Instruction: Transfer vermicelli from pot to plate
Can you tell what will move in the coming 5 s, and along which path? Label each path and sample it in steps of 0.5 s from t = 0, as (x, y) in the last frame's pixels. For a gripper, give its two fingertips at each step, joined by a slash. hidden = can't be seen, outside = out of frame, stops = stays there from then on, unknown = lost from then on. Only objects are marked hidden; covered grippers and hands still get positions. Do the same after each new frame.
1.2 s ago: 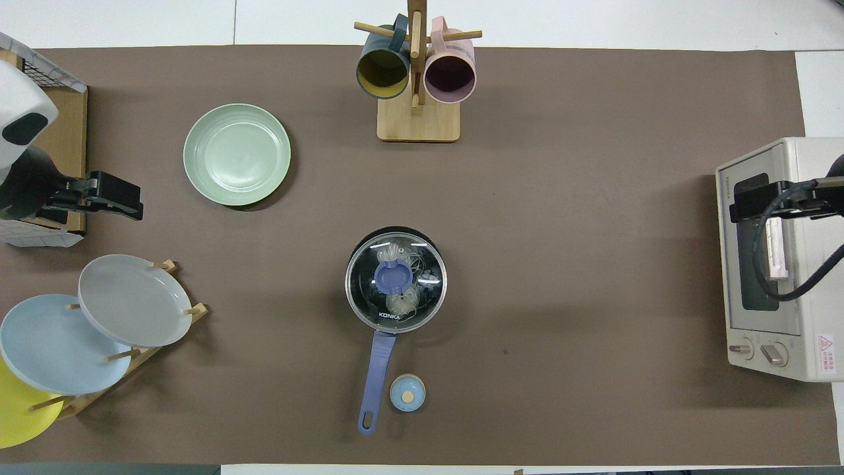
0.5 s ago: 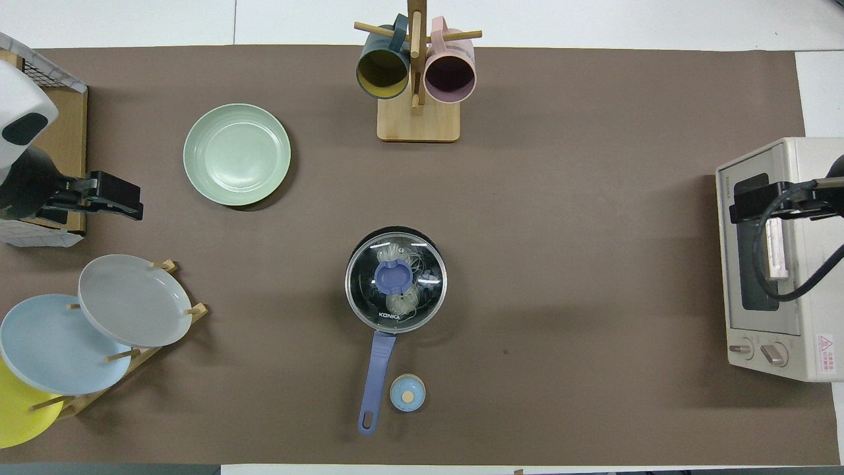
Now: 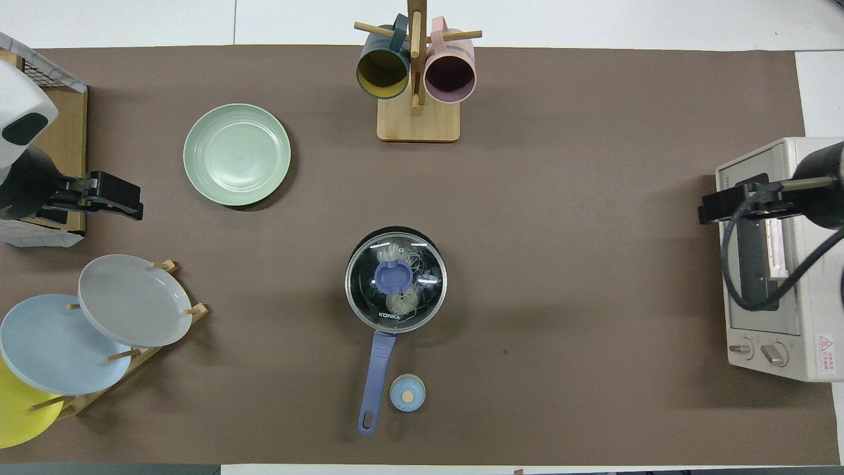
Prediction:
glass pot lid with blue knob: (396, 280) hidden hidden hidden hidden hidden (415, 259) (502, 221) (580, 204) (605, 221) (604, 235)
robot's left gripper: (135, 210)/(63, 215) (135, 210)/(63, 215) (135, 210)/(63, 215) (135, 210)/(63, 215) (134, 210)/(62, 215) (133, 210)/(61, 215) (132, 208)/(60, 213) (202, 213)/(133, 213) (394, 262)/(340, 263) (417, 268)/(369, 269) (422, 272)/(376, 273)
robot's right gripper: (668, 218)/(598, 218) (478, 245)/(417, 240) (418, 265)/(362, 260) (420, 274)/(368, 269) (417, 280)/(377, 276) (415, 279)/(379, 276) (435, 254)/(397, 253) (527, 199)/(489, 206) (618, 190)/(582, 201) (633, 213)/(601, 222) (637, 225)/(594, 235)

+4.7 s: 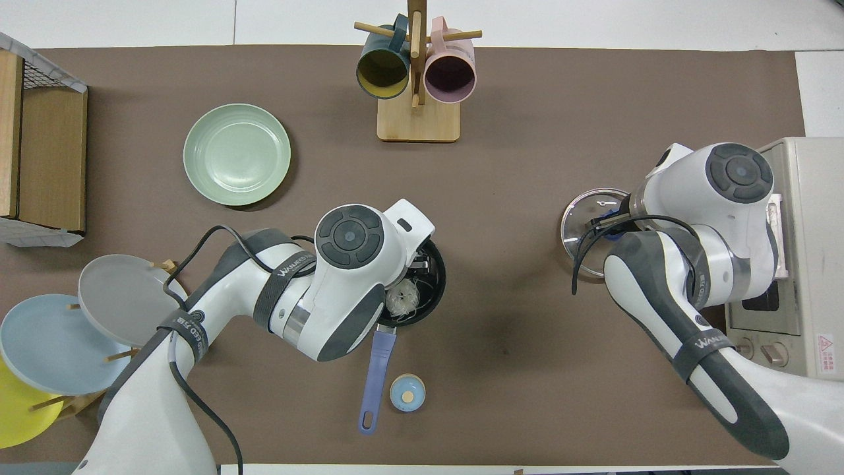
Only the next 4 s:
white vermicelli bundle: (400, 276) (400, 276) (393, 273) (380, 265) (232, 171) (225, 160) (236, 156) stops
robot's left gripper: (418, 270)/(370, 271) (416, 272)/(382, 273) (389, 257)/(380, 257) (313, 215)/(302, 217) (208, 153)/(199, 154) (229, 144)/(220, 144) (235, 144)/(225, 144) (215, 133)/(166, 134) (122, 166)/(54, 170)
robot's right gripper: (629, 225)/(597, 232) (644, 219)/(597, 230) (730, 189)/(668, 199) (792, 197)/(719, 207) (783, 231)/(709, 236) (793, 235)/(718, 239) (799, 219)/(724, 221) (802, 218)/(726, 220) (807, 218)/(731, 220)

